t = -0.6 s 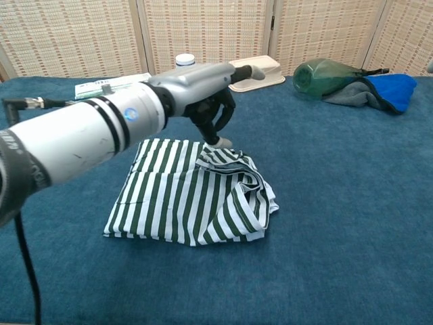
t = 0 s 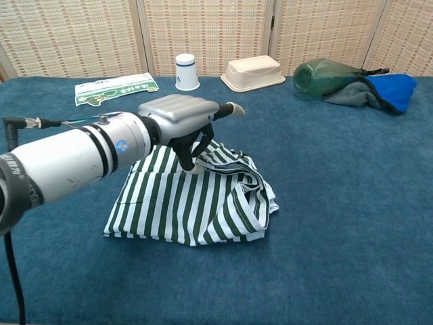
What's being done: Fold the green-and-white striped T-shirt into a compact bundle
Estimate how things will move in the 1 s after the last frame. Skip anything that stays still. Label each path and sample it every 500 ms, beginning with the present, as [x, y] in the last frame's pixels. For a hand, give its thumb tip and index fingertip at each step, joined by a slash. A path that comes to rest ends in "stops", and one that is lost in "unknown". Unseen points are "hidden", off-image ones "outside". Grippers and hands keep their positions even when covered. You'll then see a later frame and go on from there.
left robot hand: [202, 170]/[244, 113] [236, 143]/[260, 83] [194, 127]/[212, 66]

